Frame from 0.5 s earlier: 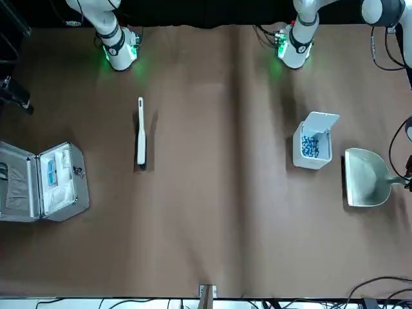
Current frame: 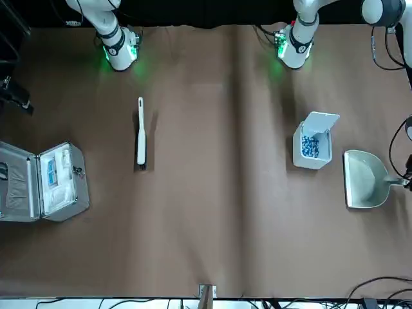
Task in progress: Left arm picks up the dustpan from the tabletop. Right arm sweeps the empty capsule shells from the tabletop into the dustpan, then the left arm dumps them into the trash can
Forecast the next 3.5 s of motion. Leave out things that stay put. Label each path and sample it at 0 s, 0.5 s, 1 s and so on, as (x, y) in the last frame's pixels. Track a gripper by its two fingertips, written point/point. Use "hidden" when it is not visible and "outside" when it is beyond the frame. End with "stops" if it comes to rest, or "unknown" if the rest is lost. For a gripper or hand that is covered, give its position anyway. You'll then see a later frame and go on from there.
right gripper: (405, 179)/(405, 187) outside outside outside outside (362, 147)/(365, 155) (347, 135)/(349, 145) (344, 118)/(347, 130)

